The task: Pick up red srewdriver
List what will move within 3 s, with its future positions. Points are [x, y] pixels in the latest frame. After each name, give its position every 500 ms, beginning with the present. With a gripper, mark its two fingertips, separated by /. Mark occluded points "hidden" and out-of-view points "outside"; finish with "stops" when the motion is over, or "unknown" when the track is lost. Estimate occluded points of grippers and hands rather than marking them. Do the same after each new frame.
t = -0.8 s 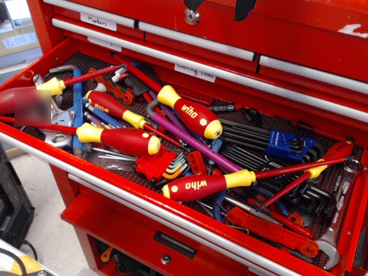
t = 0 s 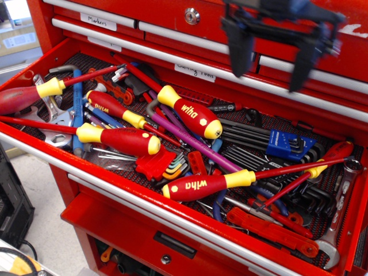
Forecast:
large red and yellow screwdriver: [230, 181] [230, 181] [230, 181] [230, 181] [231, 183] [220, 156] [200, 109]
black robot gripper: [238, 77]/[292, 92] [232, 111]/[274, 130] [226, 144]/[255, 168] [221, 173]/[239, 199] [219, 179]/[235, 205] [209, 155]/[221, 178] [193, 112]/[202, 131]

